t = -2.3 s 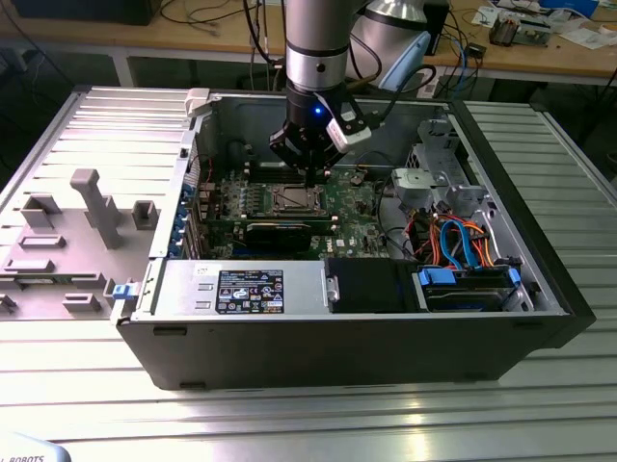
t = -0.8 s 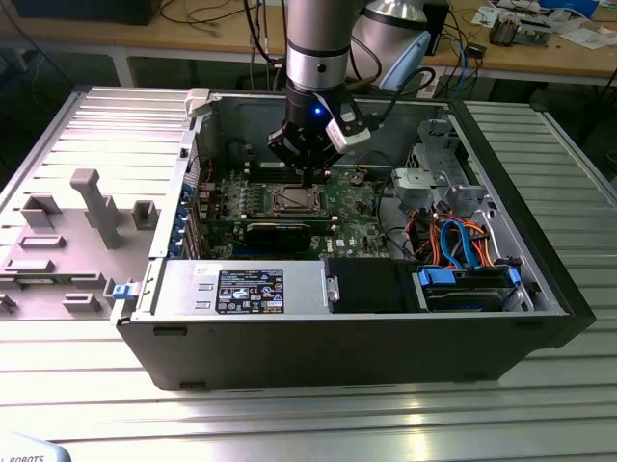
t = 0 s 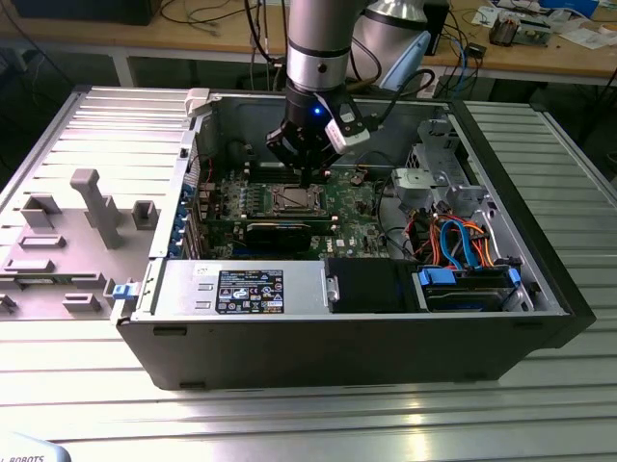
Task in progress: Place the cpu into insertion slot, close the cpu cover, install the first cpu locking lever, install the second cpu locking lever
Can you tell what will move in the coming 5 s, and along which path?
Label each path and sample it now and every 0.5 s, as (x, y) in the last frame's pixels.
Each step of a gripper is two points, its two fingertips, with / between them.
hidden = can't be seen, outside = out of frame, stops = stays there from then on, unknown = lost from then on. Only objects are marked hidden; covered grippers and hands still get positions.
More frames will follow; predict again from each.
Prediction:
gripper: (304, 185)/(304, 185) (303, 185)/(303, 185) (303, 188)/(302, 188) (300, 191)/(300, 191) (300, 194)/(299, 194) (295, 198)/(295, 198) (288, 200)/(287, 200) (286, 204)/(286, 204) (281, 205)/(281, 205) (279, 207)/(279, 207) (278, 210)/(277, 210)

